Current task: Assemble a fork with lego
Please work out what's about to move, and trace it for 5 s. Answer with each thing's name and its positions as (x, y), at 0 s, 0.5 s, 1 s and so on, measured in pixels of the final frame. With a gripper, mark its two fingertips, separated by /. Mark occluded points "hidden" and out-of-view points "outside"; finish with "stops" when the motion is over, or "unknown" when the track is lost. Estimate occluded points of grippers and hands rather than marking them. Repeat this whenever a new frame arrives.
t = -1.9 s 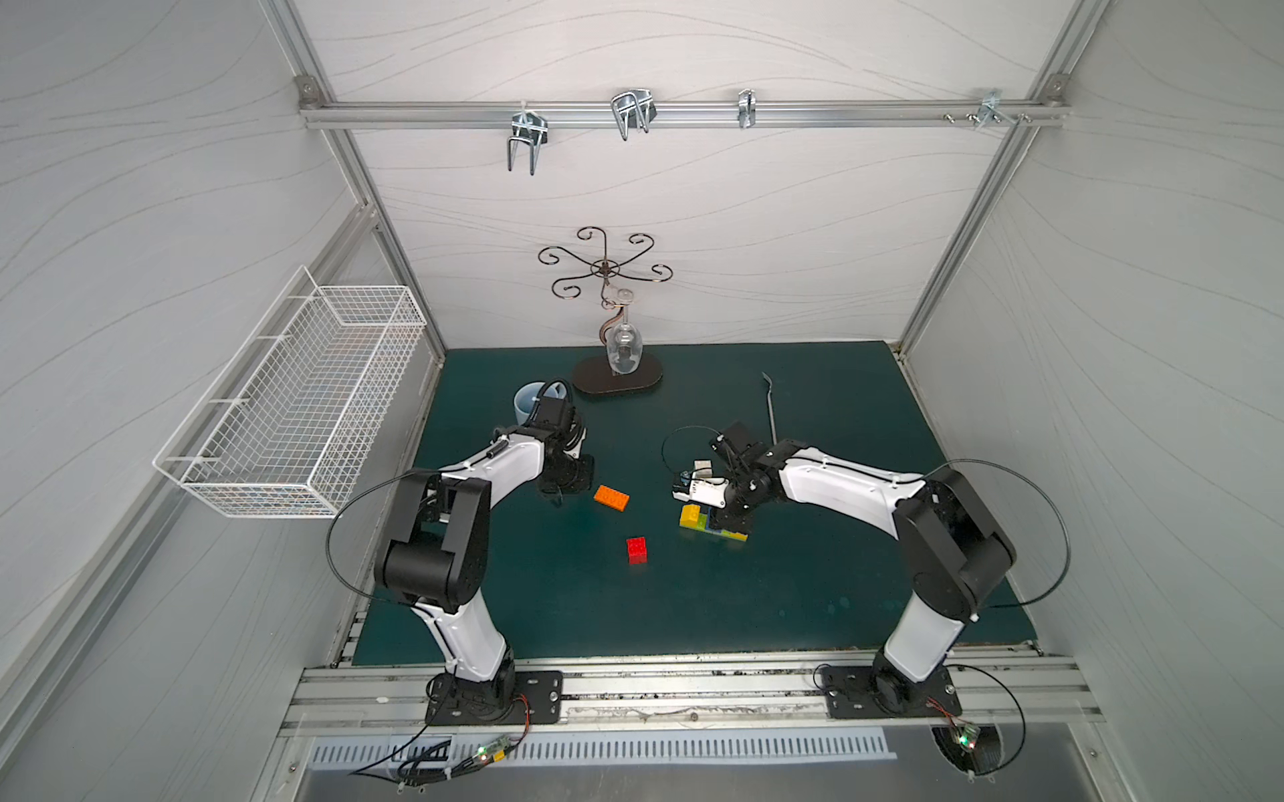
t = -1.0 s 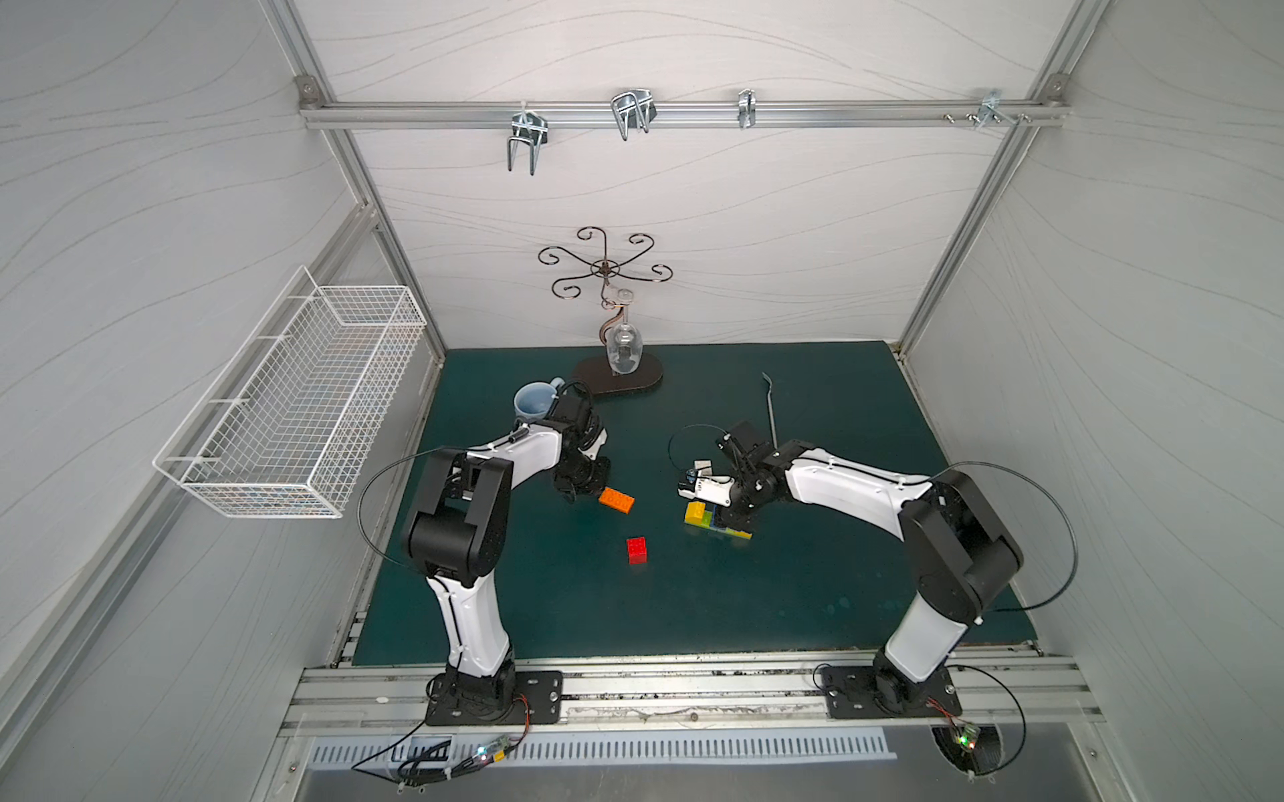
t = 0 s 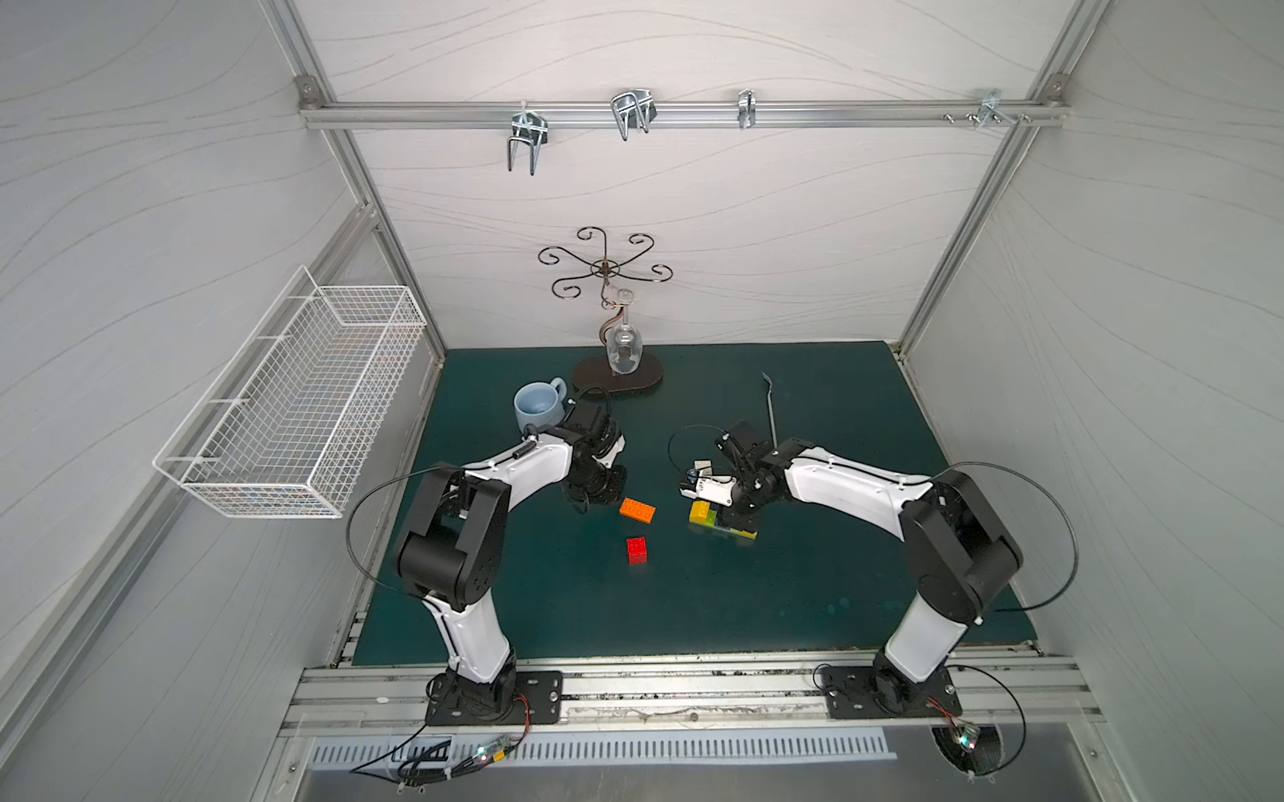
orange lego brick: (636, 509) (636, 509) (636, 509) (636, 509) (636, 509) (636, 509) (636, 509) (636, 509) (637, 510) (638, 511) (661, 517)
yellow, green and blue lego assembly: (722, 519) (708, 507) (671, 502) (648, 499) (644, 502) (641, 503) (640, 503) (639, 503) (639, 503) (640, 503) (661, 509)
left gripper: (620, 501)/(624, 491) (602, 469)/(604, 453) (580, 483)/(579, 464) (567, 494)/(564, 472) stops
right gripper: (722, 527)/(728, 509) (708, 515)/(714, 497) (673, 510)/(679, 492) (650, 507)/(656, 489) (644, 510)/(650, 492) (641, 511)/(647, 493) (640, 511)/(646, 493) (639, 510)/(646, 493) (639, 509)/(646, 493) (640, 509)/(646, 493) (663, 513)/(667, 497)

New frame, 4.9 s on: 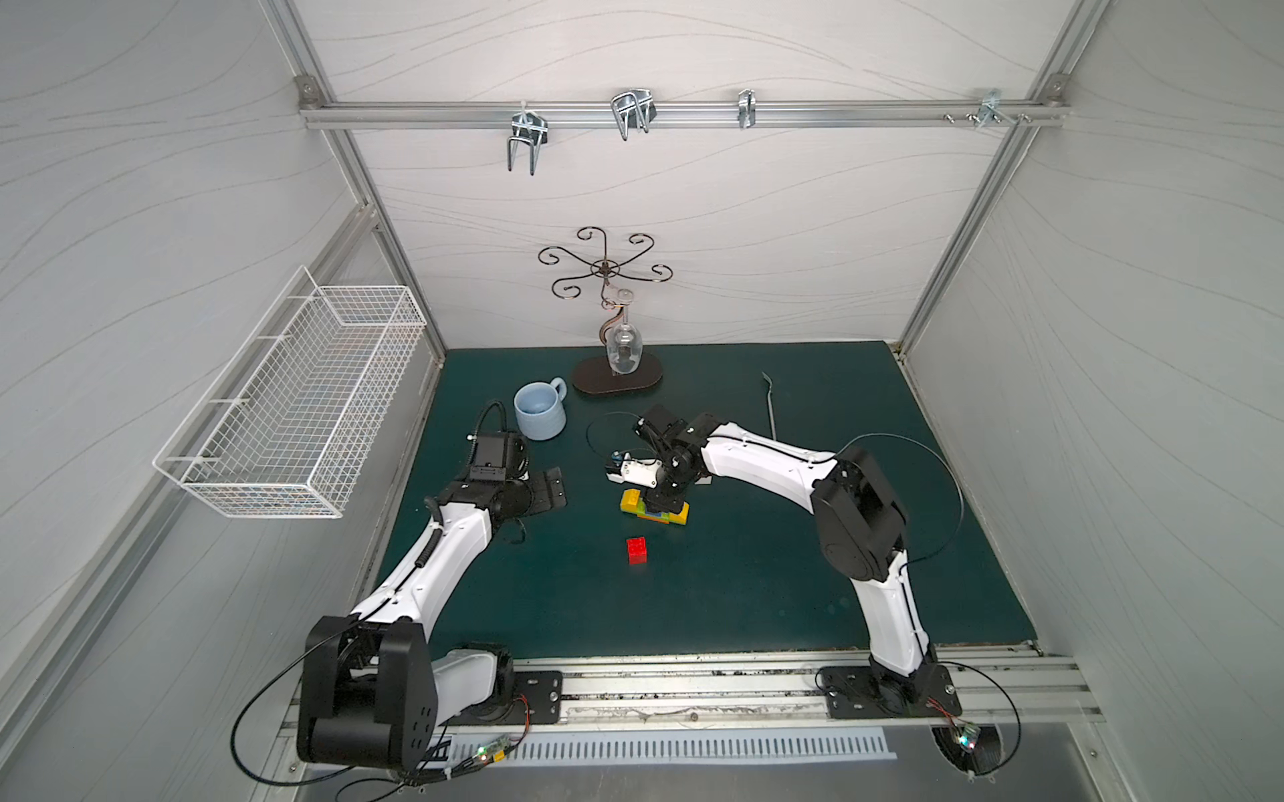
orange lego brick: (654, 515) (688, 525) (688, 525) (688, 525) (688, 525) (688, 525) (688, 525) (688, 525) (688, 525) (688, 525) hidden
yellow, green and blue lego assembly: (654, 507) (688, 517) stops
white lego brick: (702, 473) hidden hidden hidden (702, 473) (702, 473) (702, 473) (702, 473) (702, 471) (685, 464) (665, 498)
left gripper: (566, 501)/(562, 477) (566, 499)/(562, 477) (567, 499)/(563, 477) (578, 496)/(577, 475) (592, 496)/(595, 476) (601, 504)/(605, 483) (610, 511)/(616, 491) (610, 512)/(616, 492) (609, 513)/(615, 493) (603, 504)/(607, 484) (580, 499)/(579, 478)
right gripper: (656, 511)/(660, 495) (690, 521)/(694, 505) (693, 531)/(699, 504) (700, 507)/(707, 479) (706, 479)/(714, 453) (705, 481)/(711, 457) (704, 483)/(708, 461) (705, 481)/(708, 462) (707, 477)/(709, 461) (692, 475)/(694, 457) (674, 509)/(676, 491)

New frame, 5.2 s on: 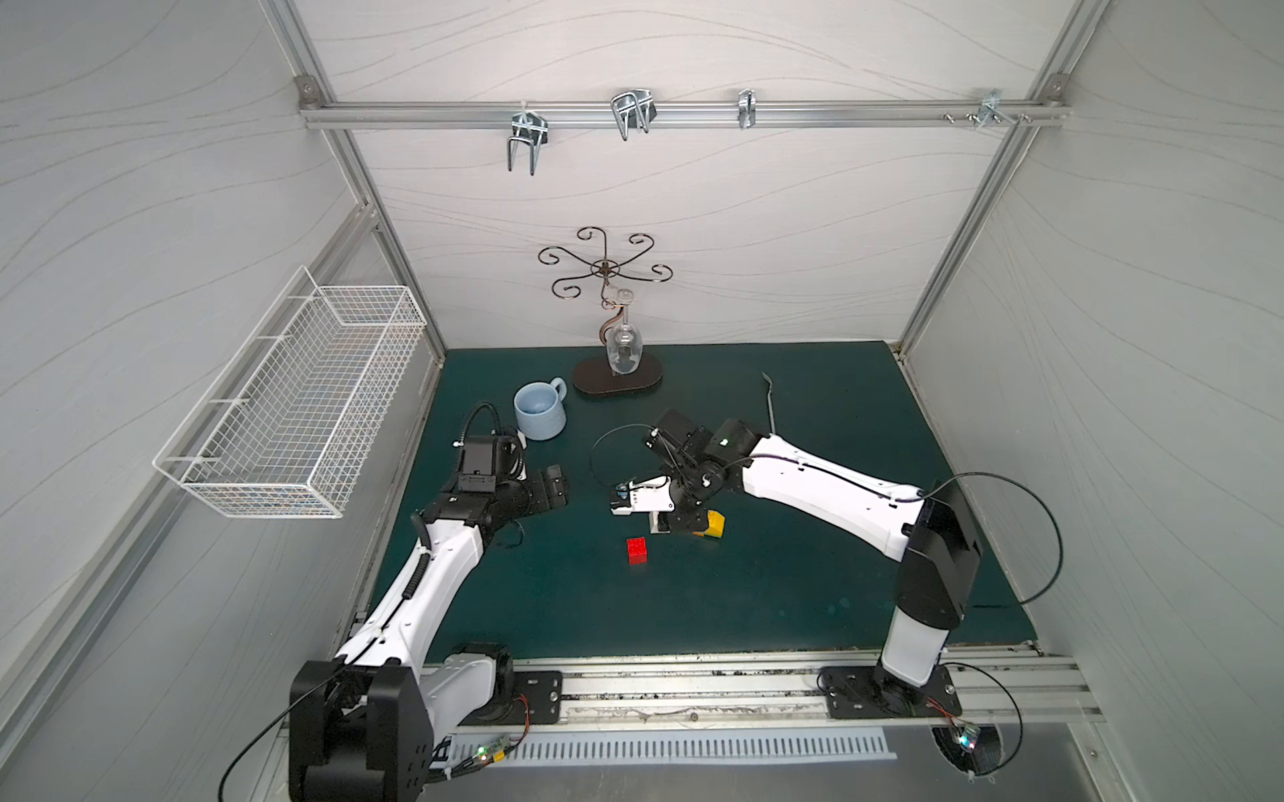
white lego brick: (658, 519) (642, 531) stops
right gripper: (668, 529)/(670, 511) (652, 541)/(652, 522) (647, 551)/(646, 531) (644, 555)/(642, 535) (644, 555)/(642, 535) (642, 553)/(640, 535) stops

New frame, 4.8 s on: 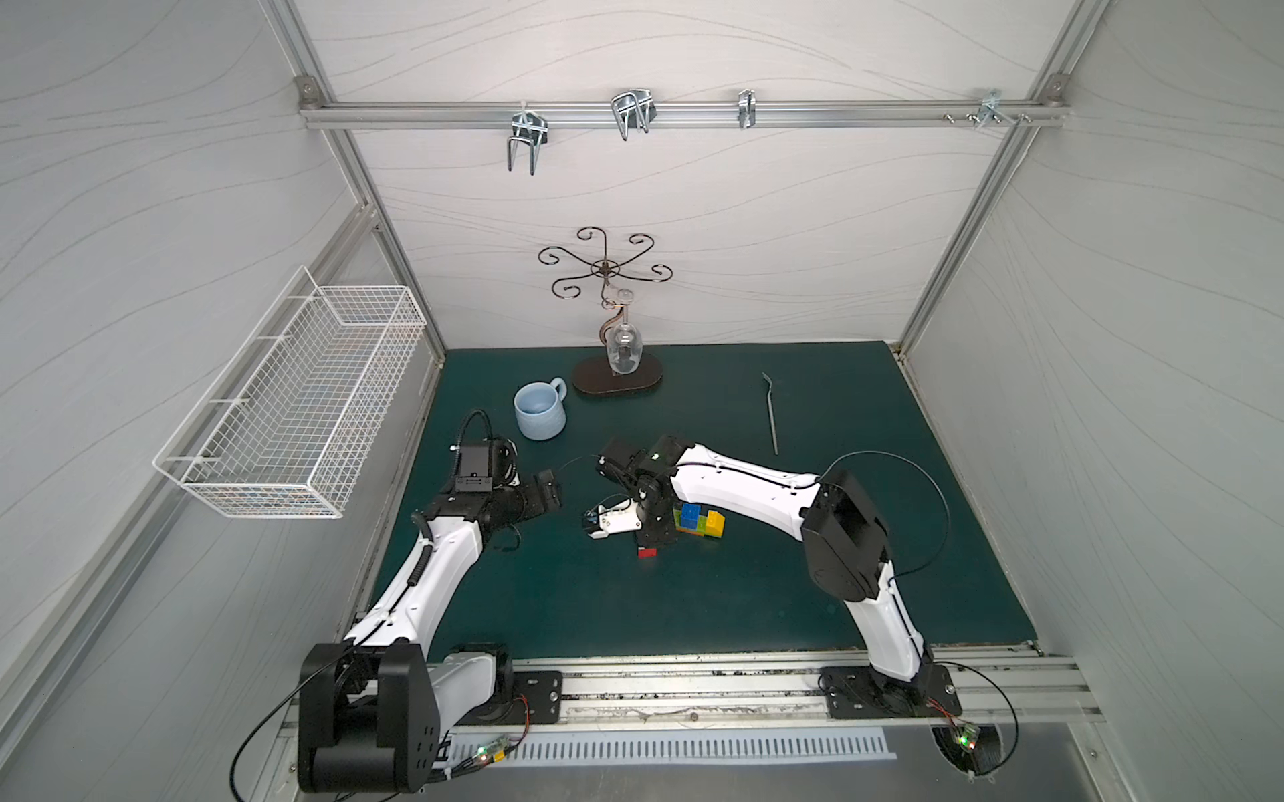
yellow, green and blue lego assembly: (690, 519) (690, 519) (690, 519) (690, 519) (690, 519) (690, 519) (690, 519) (690, 519) (690, 521) (690, 519) (686, 487)
left gripper: (562, 501)/(558, 479) (562, 501)/(558, 479) (562, 501)/(558, 479) (563, 500)/(559, 478) (572, 494)/(570, 476) (586, 502)/(588, 483) (590, 507)/(594, 487) (588, 509)/(592, 489) (588, 511)/(592, 491) (587, 510)/(591, 490) (581, 497)/(581, 479)
right gripper: (648, 545)/(644, 527) (648, 545)/(644, 527) (652, 555)/(648, 529) (654, 540)/(651, 513) (676, 520)/(679, 494) (694, 522)/(700, 498) (690, 528)/(698, 503) (690, 531)/(698, 506) (690, 529)/(698, 511) (690, 525)/(698, 507) (689, 495)/(696, 477)

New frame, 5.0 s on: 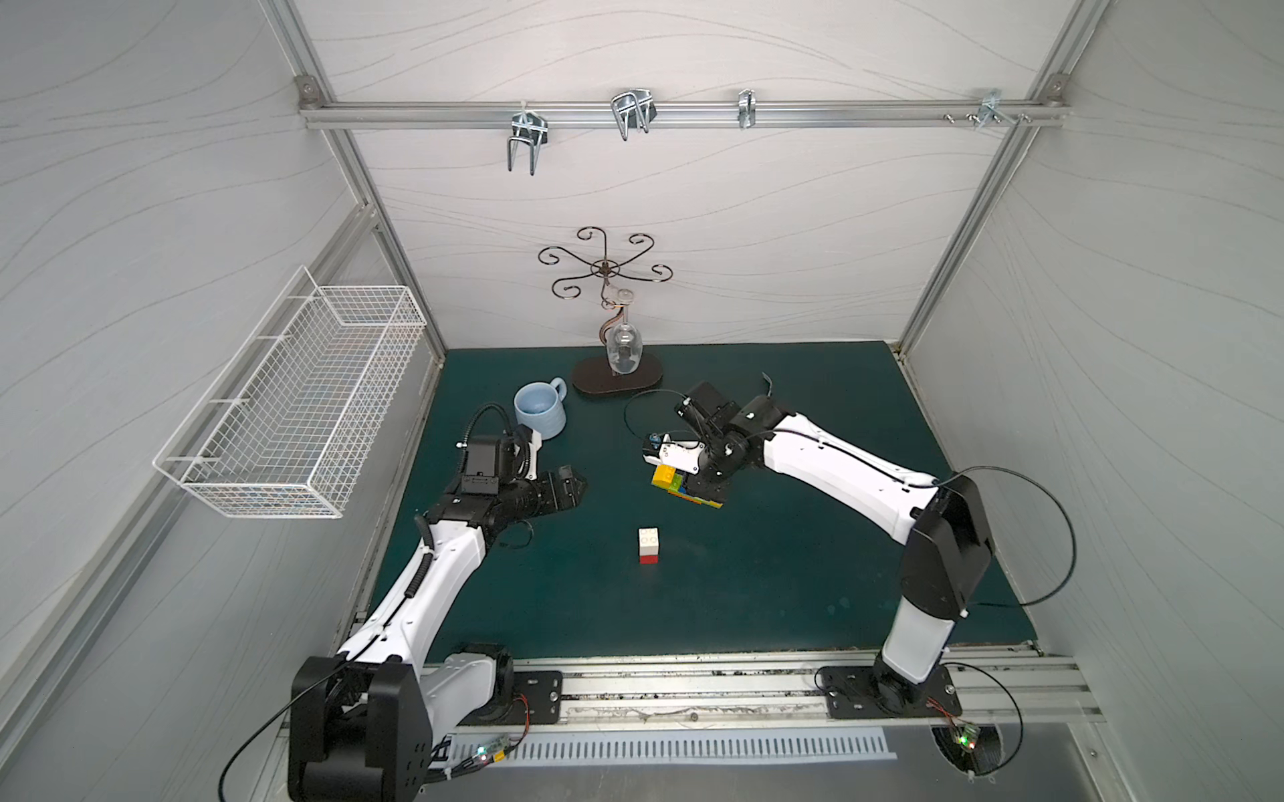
yellow, green and blue lego assembly: (688, 485) (664, 515) (654, 524) stops
right gripper: (690, 493)/(698, 475) (674, 523)/(674, 505) (664, 530)/(663, 512) (658, 534)/(656, 516) stops

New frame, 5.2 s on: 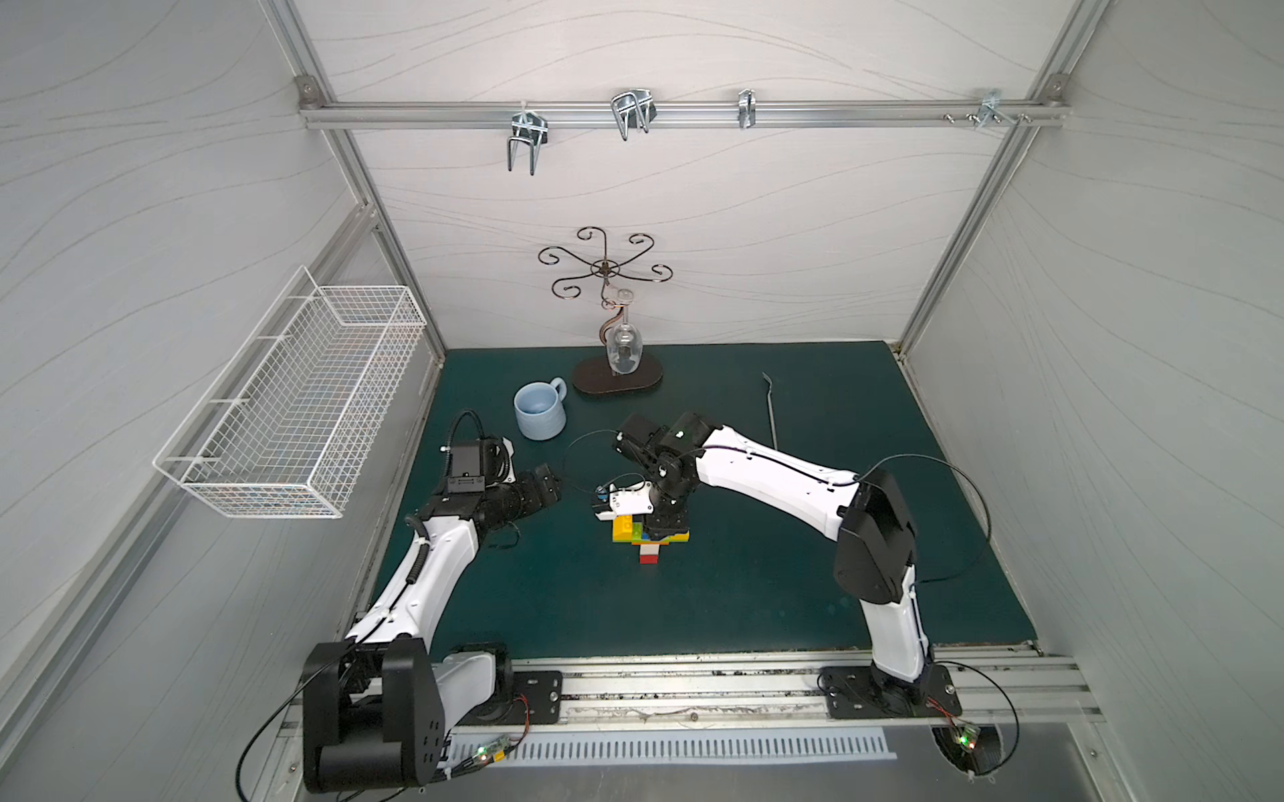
orange lego brick: hidden hidden (682, 499) (685, 502) (690, 506) (694, 509) (694, 509) (695, 510) (702, 517) stops
yellow, green and blue lego assembly: (650, 529) (668, 512) (686, 493) (695, 493) (702, 498) (708, 503) (708, 503) (711, 504) (716, 515) stops
white lego brick: (648, 543) (659, 528) (672, 511) (677, 509) (680, 511) (684, 513) (684, 513) (684, 514) (690, 519) stops
red lego brick: (648, 553) (654, 538) (661, 522) (664, 520) (666, 522) stops
left gripper: (562, 495)/(558, 475) (570, 493)/(569, 473) (578, 492)/(581, 472) (591, 503)/(597, 483) (607, 519)/(614, 499) (622, 535)/(632, 515) (622, 535)/(632, 515) (620, 535)/(630, 515) (620, 535)/(630, 515) (620, 535)/(629, 515) (616, 525)/(622, 505)
right gripper: (654, 535)/(652, 517) (672, 519)/(670, 499) (690, 501)/(688, 479) (700, 499)/(698, 478) (708, 502)/(705, 483) (716, 505)/(712, 487) (716, 505)/(712, 487) (719, 508)/(715, 490) (726, 521)/(720, 503) (736, 527)/(721, 499) (756, 529)/(732, 499)

